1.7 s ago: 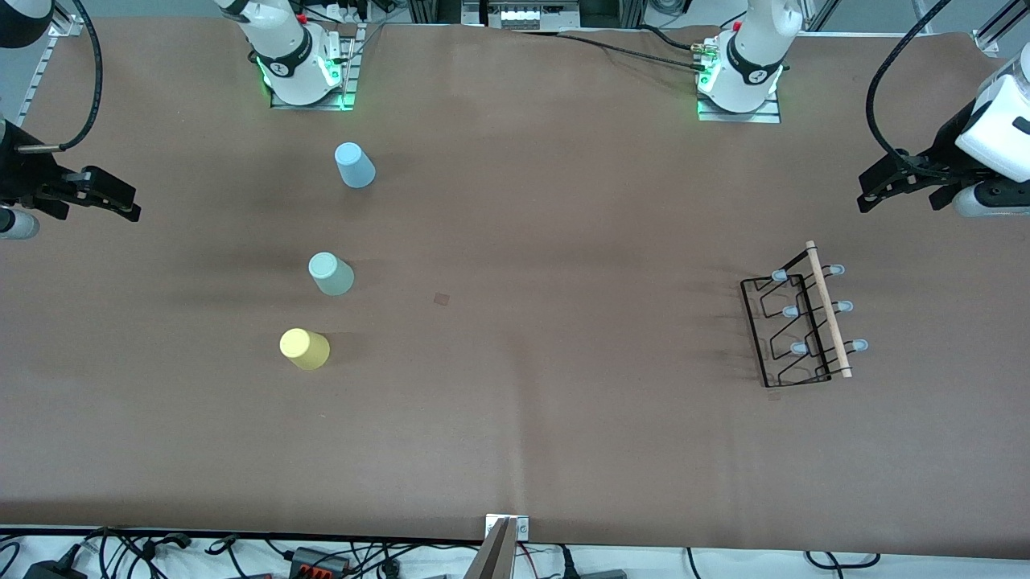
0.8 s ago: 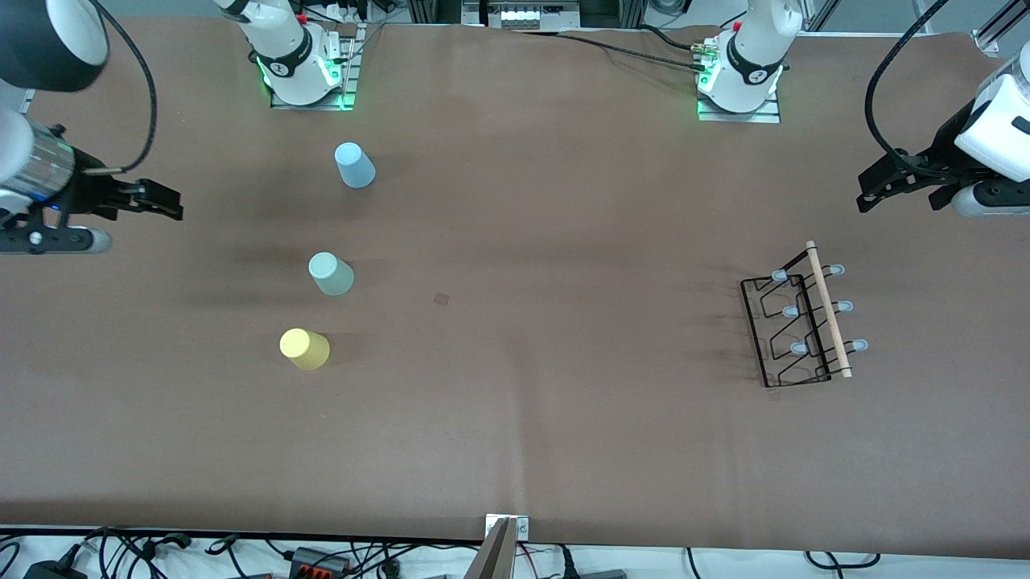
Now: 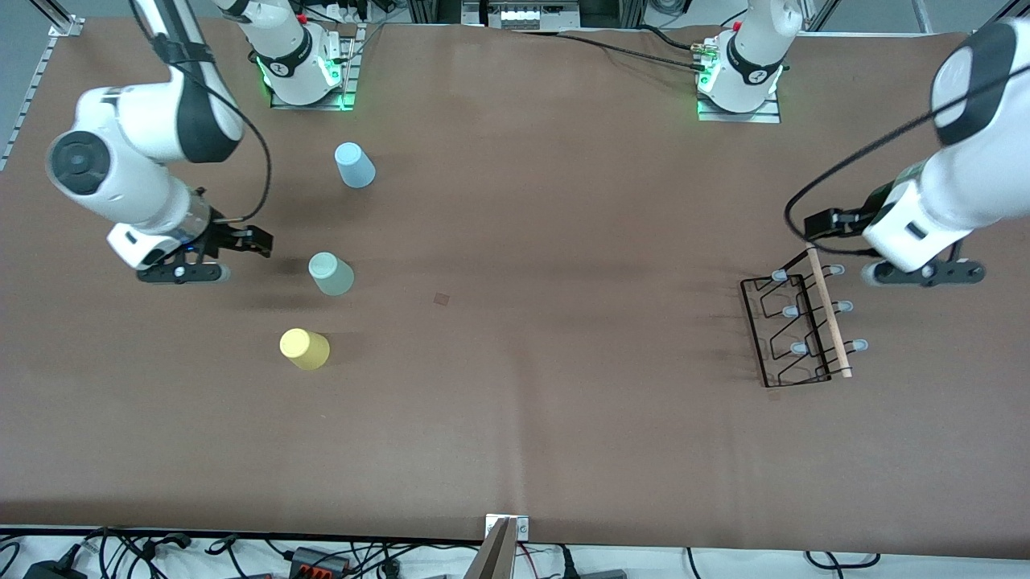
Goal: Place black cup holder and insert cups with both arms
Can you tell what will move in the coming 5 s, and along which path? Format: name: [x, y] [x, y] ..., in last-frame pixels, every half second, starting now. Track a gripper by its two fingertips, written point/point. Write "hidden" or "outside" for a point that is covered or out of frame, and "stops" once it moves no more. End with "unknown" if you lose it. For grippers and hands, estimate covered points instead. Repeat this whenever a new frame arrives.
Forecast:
black wire cup holder with wooden handle: [800, 322] [800, 322] [800, 322] [801, 322] [779, 316] [727, 305] [674, 294] [606, 276] [535, 257] [526, 253] [526, 253]
robot's left gripper: [811, 235]/[870, 234] [815, 253]/[873, 253] [823, 319]/[871, 317] [820, 320]/[844, 319] [825, 317]/[833, 316] [812, 313]/[820, 314] [699, 289]/[708, 290] [581, 256]/[589, 256] [526, 238]/[534, 238] [515, 243]/[540, 243] [574, 236]/[628, 241]
robot's right gripper: [218, 254]/[265, 253] [264, 260]/[309, 261] [287, 268]/[329, 270] [300, 269]/[341, 270] [303, 269]/[344, 269] [303, 269]/[344, 270] [304, 274]/[345, 274] [306, 275]/[347, 275] stops

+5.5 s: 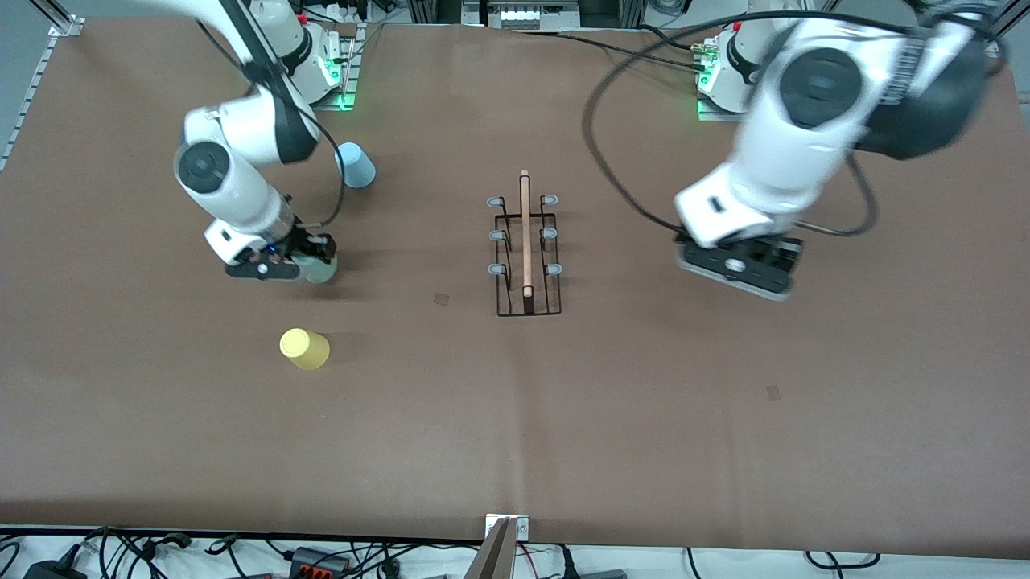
pale green cup: [315, 261] [384, 222] [480, 190] [487, 199] [495, 208] stops
robot's left gripper: [695, 256]/[755, 277] [782, 227]/[838, 245] [805, 227]/[861, 242] [818, 234]/[880, 246] [840, 221]/[905, 229] [838, 216]/[901, 215] stops
robot's right gripper: [294, 258]/[325, 259] [366, 211]/[398, 219] [467, 177]/[496, 189] [483, 182]/[512, 194] [456, 194]/[497, 209] [321, 246]/[369, 252] [264, 303]/[310, 305] [274, 327]/[318, 327] [282, 337]/[324, 336] [278, 346]/[321, 344] [286, 350]/[317, 349]

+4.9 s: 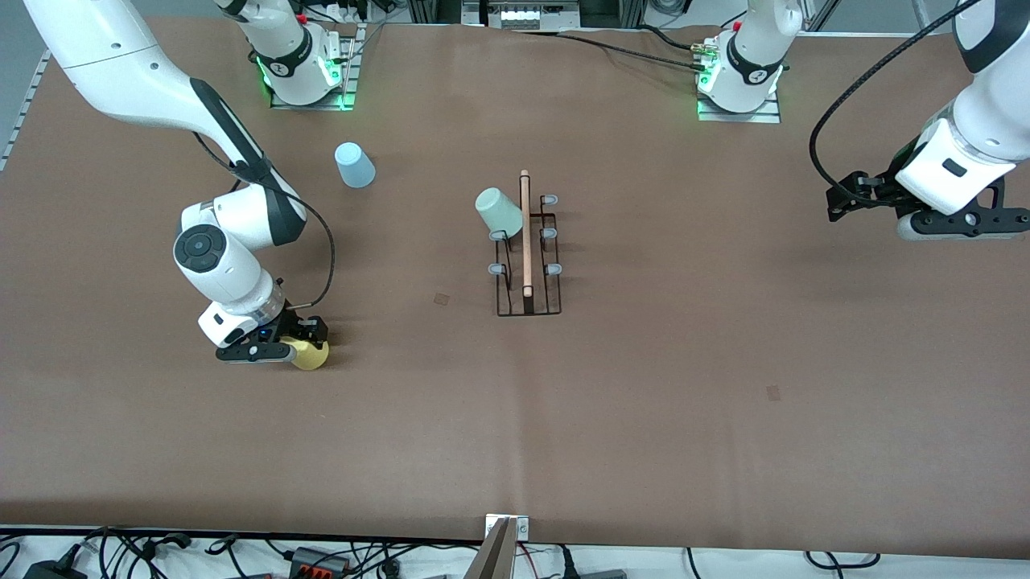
yellow cup: [304, 347] [359, 319] [414, 291] [455, 275] [479, 276] [502, 277] stops
robot's right gripper: [282, 348]/[319, 346] [276, 348]/[309, 347] [367, 290]/[401, 296] [449, 265]/[482, 274] [477, 273]/[509, 280] [487, 267]/[519, 274] [460, 279]/[504, 291] [309, 300]/[360, 312] [125, 267]/[187, 273] [9, 205]/[72, 217] [39, 202]/[102, 211]

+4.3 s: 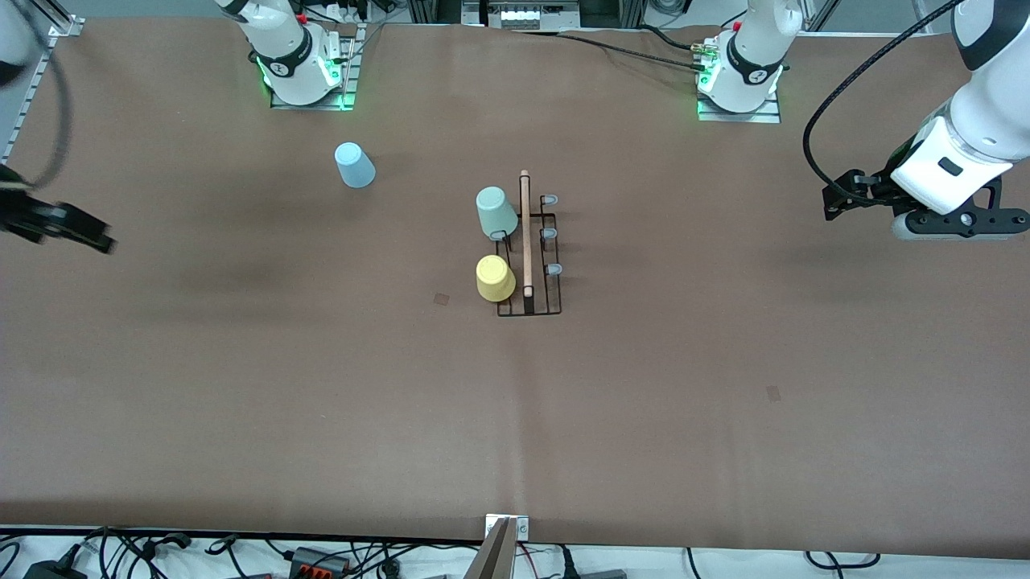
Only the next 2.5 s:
robot's right gripper: [47, 239]/[110, 248] [30, 202]/[93, 211] [44, 202]/[107, 210] [47, 208]/[110, 215] [52, 221]/[115, 226] [49, 220]/[112, 226]

